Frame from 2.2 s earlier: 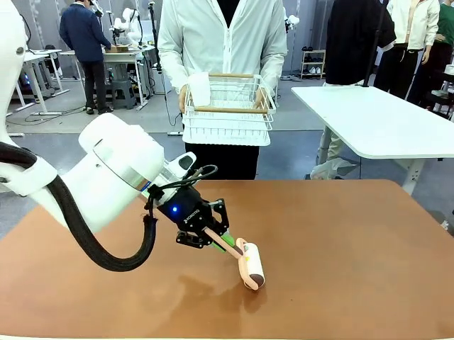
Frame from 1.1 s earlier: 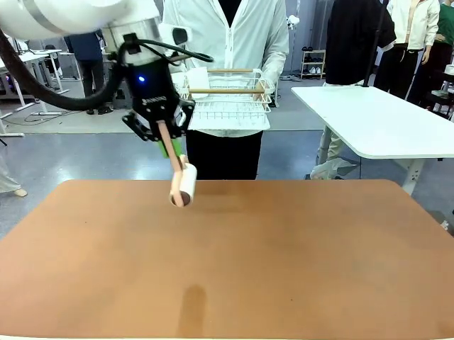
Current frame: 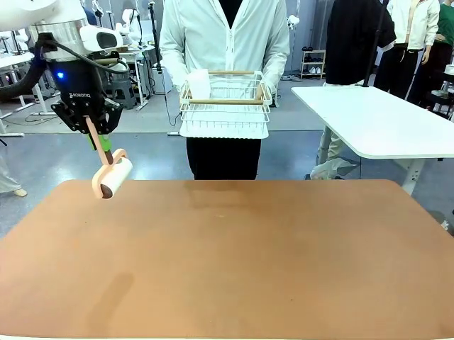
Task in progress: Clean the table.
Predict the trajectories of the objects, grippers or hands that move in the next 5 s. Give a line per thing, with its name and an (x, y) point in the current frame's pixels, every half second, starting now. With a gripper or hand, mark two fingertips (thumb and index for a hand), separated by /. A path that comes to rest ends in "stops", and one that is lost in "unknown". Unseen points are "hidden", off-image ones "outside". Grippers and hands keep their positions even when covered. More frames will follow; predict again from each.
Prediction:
pink-handled lint roller: (109, 166) (105, 154) (104, 143) (104, 138) stops
white wire dish rack: (225, 105) (226, 104) (226, 104) (226, 104) (225, 104) (225, 103) (224, 103) (224, 103) (224, 104) (224, 104) (239, 108)
hand on the left: (184, 91)/(184, 104) (184, 91)/(184, 105) (184, 91)/(184, 105) (184, 91)/(184, 105) (184, 91)/(184, 104) (184, 91)/(184, 104) (184, 90)/(184, 103) (183, 91)/(183, 104) (183, 91)/(183, 104) (183, 91)/(183, 105) (196, 96)/(195, 111)
hand on the right: (258, 92)/(256, 102) (259, 92)/(257, 101) (260, 91)/(258, 101) (259, 91)/(257, 101) (258, 91)/(256, 101) (258, 91)/(256, 101) (258, 91)/(255, 101) (258, 91)/(255, 101) (258, 92)/(255, 102) (258, 92)/(255, 102) (269, 95)/(269, 106)
robot's left gripper: (106, 149)/(98, 148) (104, 144)/(97, 143) (97, 125)/(91, 125) (100, 125)/(94, 125) stops

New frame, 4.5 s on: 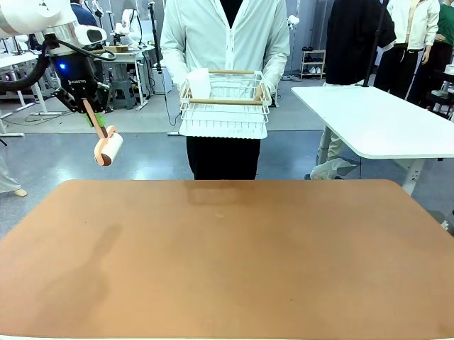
white wire dish rack: (224, 104) (239, 108) (255, 111) (264, 120) (251, 152) (237, 184) (226, 210) stops
hand on the left: (183, 91)/(183, 105) (196, 96)/(195, 111) (210, 101)/(207, 117) (217, 110)/(213, 127) (198, 132)/(195, 147) (179, 153)/(176, 167) (167, 167)/(164, 179) (179, 154)/(174, 163) (178, 157)/(174, 167) (153, 167)/(150, 172) (167, 169)/(165, 175)
hand on the right: (258, 92)/(255, 102) (269, 95)/(269, 106) (281, 97)/(282, 110) (290, 104)/(292, 117) (287, 126)/(289, 138) (284, 149)/(285, 159) (283, 166)/(285, 175) (290, 163)/(293, 170) (273, 162)/(277, 171) (245, 165)/(248, 174) (243, 166)/(247, 175)

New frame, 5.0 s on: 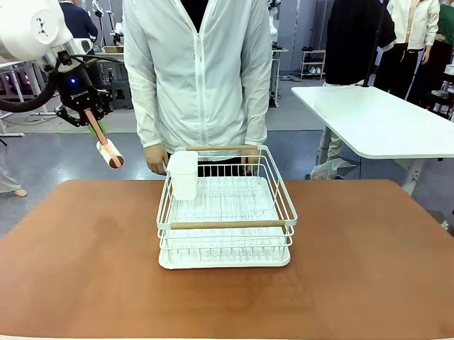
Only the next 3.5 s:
pink-handled lint roller: (106, 144) (106, 159) (107, 170) (108, 177) (107, 188) (106, 194) (104, 197) (104, 203)
hand on the left: (167, 169)/(165, 175) (173, 163)/(169, 173) (190, 158)/(186, 169) (192, 158)/(189, 169) (187, 158)/(183, 169) (180, 159)/(176, 168) stops
hand on the right: (243, 166)/(247, 175) (264, 164)/(267, 173) (273, 167)/(277, 174) (274, 167)/(278, 175) (272, 166)/(276, 174) (269, 164)/(271, 173) (266, 165)/(265, 175) (266, 165)/(263, 175)
robot's left gripper: (102, 131)/(96, 133) (100, 144)/(96, 148) (102, 159)/(100, 163) (103, 163)/(101, 168) (100, 179)/(98, 184) (99, 181)/(94, 196) (92, 178)/(82, 203) (93, 181)/(81, 205)

